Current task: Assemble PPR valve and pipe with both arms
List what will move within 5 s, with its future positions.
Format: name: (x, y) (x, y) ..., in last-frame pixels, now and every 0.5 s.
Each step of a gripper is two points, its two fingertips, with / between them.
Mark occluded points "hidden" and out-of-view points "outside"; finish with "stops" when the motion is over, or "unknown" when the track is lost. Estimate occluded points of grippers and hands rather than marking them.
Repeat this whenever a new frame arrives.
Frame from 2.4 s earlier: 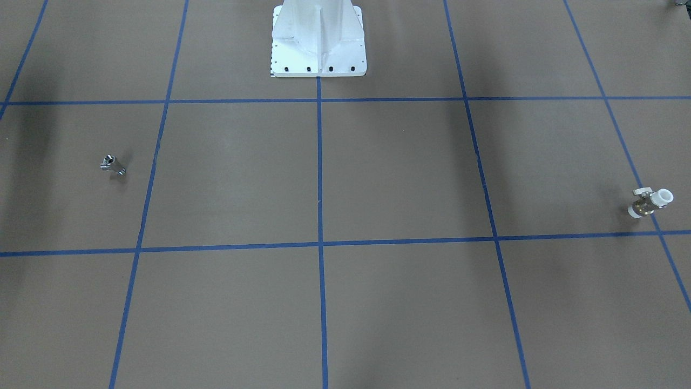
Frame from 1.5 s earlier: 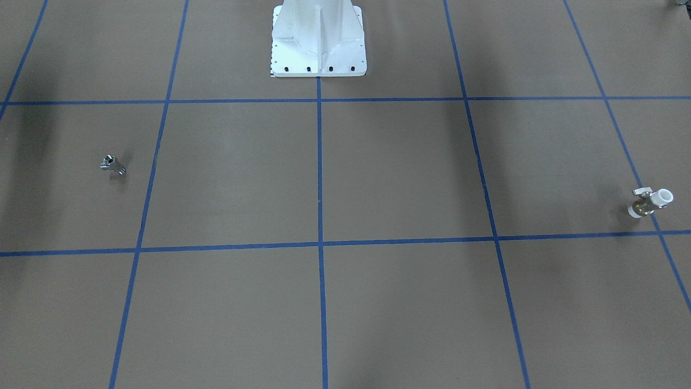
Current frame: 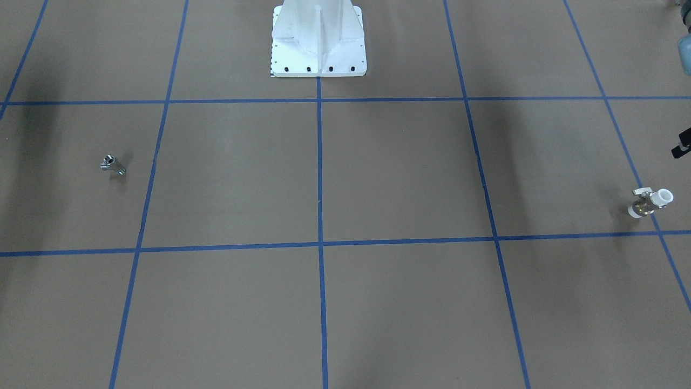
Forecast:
white and brass PPR valve: (650, 203) (650, 203) (650, 203) (650, 203) (650, 203) (650, 203) (648, 203) (647, 203) (646, 204) (640, 203) (528, 202)
robot's left gripper: outside/(674, 155) (686, 182)/(647, 180) (679, 188)/(641, 187) (679, 199)/(642, 197) (673, 200)/(644, 199) (665, 200)/(648, 199) (664, 199)/(644, 198) (659, 199)/(643, 198) (663, 200)/(648, 199) (658, 197)/(642, 196) (531, 185)/(515, 186)

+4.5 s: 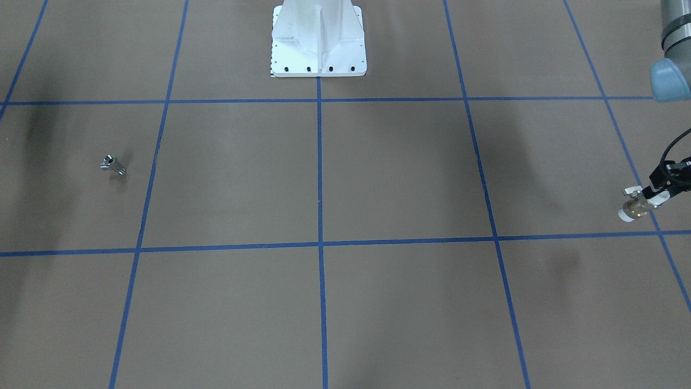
white and brass PPR valve: (644, 203) (531, 202) (419, 201) (328, 200) (324, 199) (320, 199) stops
robot's left gripper: (659, 197)/(644, 197) (537, 186)/(521, 187) (385, 179)/(369, 182) (334, 189)/(318, 192) (327, 188)/(311, 191) (327, 188)/(312, 191) (331, 187)/(307, 191) (336, 185)/(308, 189) (398, 167)/(368, 170) (418, 153)/(388, 154) (421, 153)/(390, 155)
robot's right gripper: outside outside outside outside outside outside outside (12, 159)/outside (81, 162)/(41, 166) (128, 152)/(90, 154) (134, 153)/(98, 152)

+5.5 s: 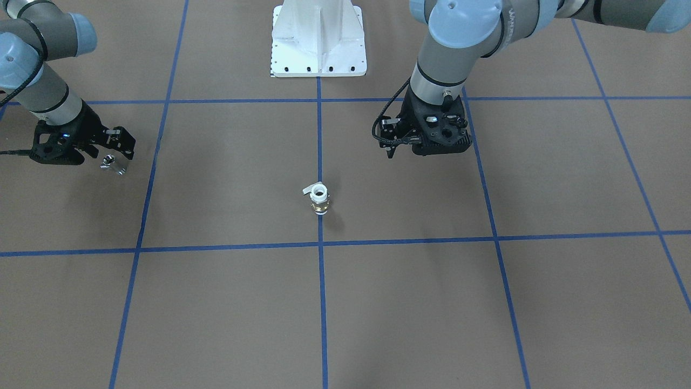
small chrome pipe fitting: (112, 165) (112, 165) (114, 167) (117, 171) (126, 174) (200, 177) (238, 180) (275, 182) (312, 184) stops
robot's left gripper: (421, 153)/(390, 155) (422, 154)/(391, 156) (422, 154)/(391, 156) (422, 154)/(392, 157) (432, 152)/(401, 154) (492, 154)/(461, 153) (570, 158)/(537, 155) (591, 156)/(553, 152) stops
robot's right gripper: (133, 155)/(100, 154) (130, 157)/(103, 155) (121, 158)/(107, 158) (116, 160)/(105, 160) (133, 169)/(122, 168) (208, 171)/(196, 170) (304, 174)/(292, 171) (330, 175)/(318, 171) (327, 180)/(315, 176) stops

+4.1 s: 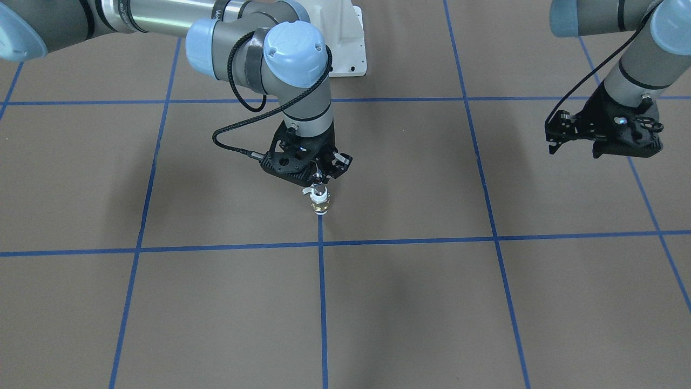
robot's left gripper: (592, 156)/(552, 151) (592, 156)/(551, 151) (591, 155)/(551, 151) (591, 155)/(551, 151) (591, 155)/(550, 150) (591, 154)/(550, 149) (591, 154)/(550, 149) (591, 154)/(550, 149) (590, 153)/(550, 148) (598, 144)/(557, 139) (649, 132)/(604, 123)
robot's right gripper: (326, 180)/(315, 176) (324, 181)/(313, 176) (324, 181)/(313, 176) (323, 183)/(312, 178) (324, 184)/(313, 180) (324, 186)/(312, 181) (327, 187)/(309, 180) (334, 188)/(301, 175) (333, 185)/(295, 171) (246, 166)/(206, 158) (113, 167)/(68, 165)

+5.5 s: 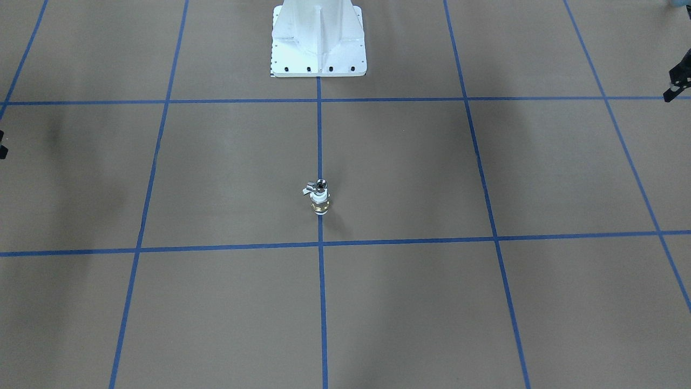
robot's left gripper: outside/(665, 101) outside outside outside outside outside outside outside outside outside outside
robot's right gripper: (10, 155)/outside outside outside outside outside outside outside outside outside outside outside

